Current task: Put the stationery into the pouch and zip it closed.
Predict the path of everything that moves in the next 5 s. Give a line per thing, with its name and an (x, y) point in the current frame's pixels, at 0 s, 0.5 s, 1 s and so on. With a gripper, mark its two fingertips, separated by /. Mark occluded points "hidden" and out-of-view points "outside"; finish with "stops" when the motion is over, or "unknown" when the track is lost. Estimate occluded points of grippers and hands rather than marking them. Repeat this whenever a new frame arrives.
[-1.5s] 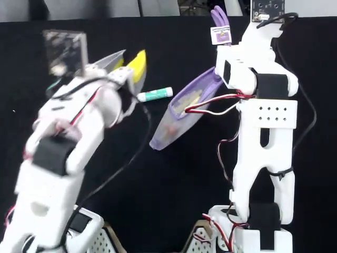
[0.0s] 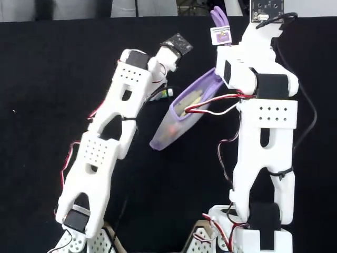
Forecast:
green and white glue stick: (155, 95) hidden (152, 87) (152, 89) (152, 89) (145, 73) (135, 53) (117, 10) (142, 16) (163, 37) (179, 52)
left gripper: (150, 87)/(162, 97) (151, 89)/(160, 97) (147, 84)/(153, 92) (142, 83)/(149, 92) (145, 85)/(149, 94) (138, 75)/(144, 81) (129, 60)/(136, 63) (115, 25)/(127, 25) (135, 28)/(154, 29) (152, 48)/(173, 54) (170, 59)/(191, 66)

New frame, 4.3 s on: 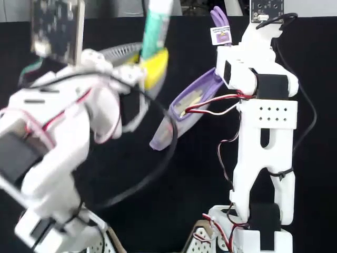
green and white glue stick: (156, 32) (172, 46) (190, 75) (192, 90) (184, 88) hidden hidden (178, 117) stops
left gripper: (145, 44)/(166, 49) (162, 55)/(184, 61) (181, 77)/(199, 87) (184, 89)/(200, 100) (176, 87)/(192, 97) (169, 79)/(192, 91) (140, 72)/(159, 78) (111, 65)/(127, 65) (112, 71)/(128, 70) (116, 76)/(127, 76) (119, 71)/(129, 71)

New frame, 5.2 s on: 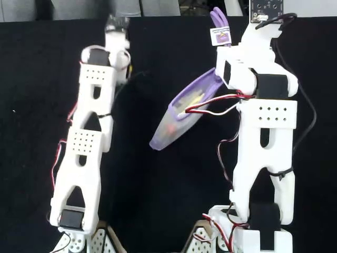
purple mesh zipper pouch: (186, 108) (186, 108) (186, 108) (186, 108) (186, 108) (186, 108) (186, 108) (185, 108) (176, 104) (172, 101) (165, 108)
green and white glue stick: (178, 117) (178, 117) (178, 117) (178, 117) hidden hidden hidden (173, 121) (164, 119) (161, 118) (156, 123)
small white and teal eraser: hidden hidden (150, 41) (169, 75) (180, 84) (187, 91) (179, 94) (180, 116) (174, 113) (169, 112) (165, 118)
pale yellow pen: (190, 106) (190, 106) (190, 106) (190, 106) (190, 106) (189, 106) (188, 106) (190, 108) (187, 114) (184, 114) (182, 115)
left gripper: (121, 67)/(130, 67) (129, 30)/(141, 28) (142, 49)/(156, 52) (159, 80)/(174, 88) (171, 87)/(186, 95) (178, 92)/(193, 100) (172, 92)/(189, 100) (169, 94)/(189, 104) (113, 74)/(132, 73) (85, 85)/(102, 80) (90, 98)/(108, 95)
right gripper: (225, 51)/(231, 50) (225, 51)/(231, 50) (225, 51)/(231, 50) (225, 51)/(231, 50) (225, 51)/(231, 50) (224, 51)/(231, 50) (223, 51)/(229, 50) (224, 51)/(230, 50) (222, 50)/(229, 49) (216, 50)/(222, 49) (195, 41)/(203, 39)

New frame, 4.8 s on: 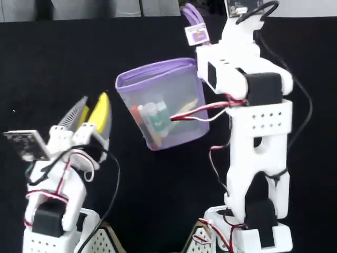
purple mesh zipper pouch: (165, 103) (164, 115) (173, 92) (154, 90) (117, 105) (131, 106) (129, 127) (143, 133) (189, 84) (172, 120) (162, 114)
green and white glue stick: (156, 120) (155, 128) (171, 113) (156, 104) (125, 109) hidden (128, 141) hidden hidden (182, 138) hidden
small white and teal eraser: (164, 114) (166, 123) (171, 103) (153, 93) (116, 118) hidden (128, 133) hidden hidden hidden hidden
pale yellow pen: (181, 113) (182, 118) hidden hidden (108, 120) (112, 106) (121, 129) (123, 132) (171, 66) hidden hidden
left gripper: (87, 96)/(105, 93) (96, 100)/(114, 98) (90, 99)/(108, 96) (96, 102)/(113, 100) (129, 123)/(153, 124) (129, 124)/(149, 130) (83, 107)/(106, 110) (67, 109)/(92, 111) (49, 105)/(72, 103) (51, 106)/(73, 104) (53, 113)/(75, 110)
right gripper: (204, 47)/(211, 46) (182, 32)/(191, 28) (174, 4)/(183, 0) (130, 3)/(139, 0) (100, 4)/(110, 1) (99, 13)/(109, 8) (108, 29)/(118, 24) (124, 28)/(134, 24) (193, 8)/(203, 3) (169, 17)/(179, 13) (152, 20)/(161, 16)

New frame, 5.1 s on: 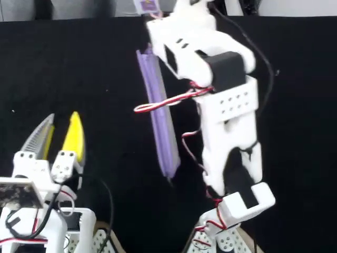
purple mesh zipper pouch: (160, 113) (160, 117) (160, 121) (144, 117) (126, 105) (112, 115) (106, 121) (102, 123) (154, 99) (167, 97) (166, 100)
green and white glue stick: hidden hidden hidden (141, 103) hidden hidden hidden (103, 128) (162, 97) (182, 85) (184, 87)
small white and teal eraser: hidden hidden hidden hidden hidden hidden hidden hidden (168, 83) (177, 77) (180, 78)
pale yellow pen: hidden hidden (167, 143) (151, 136) hidden hidden hidden hidden (150, 99) (149, 100) (146, 102)
left gripper: (54, 114)/(75, 112) (97, 110)/(117, 109) (140, 105)/(160, 107) (132, 100)/(147, 100) (119, 102)/(130, 108) (105, 121)/(115, 128) (96, 124)/(105, 130) (88, 123)/(97, 128) (19, 164)/(31, 165) (37, 148)/(45, 150) (93, 123)/(97, 125)
right gripper: (148, 20)/(157, 17) (147, 24)/(156, 20) (146, 28)/(155, 24) (144, 29)/(154, 25) (175, 8)/(186, 5) (182, 1)/(193, 0) (174, 9)/(183, 8) (165, 20)/(172, 18) (222, 61)/(228, 61) (235, 75)/(240, 75) (233, 78)/(243, 78)

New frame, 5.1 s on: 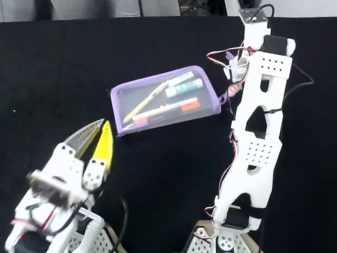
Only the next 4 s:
left gripper: (104, 119)/(108, 121) (96, 112)/(116, 116) (87, 105)/(111, 107) (43, 106)/(48, 106) (41, 152)/(46, 152) (54, 151)/(58, 152) (70, 140)/(74, 140) (76, 151)/(80, 151) (77, 163)/(81, 163)
right gripper: (233, 79)/(243, 79) (228, 71)/(245, 72) (222, 47)/(239, 46) (248, 13)/(260, 10) (312, 23)/(321, 23) (292, 63)/(299, 63) (251, 110)/(257, 109) (231, 142)/(237, 141) (224, 160)/(230, 159)

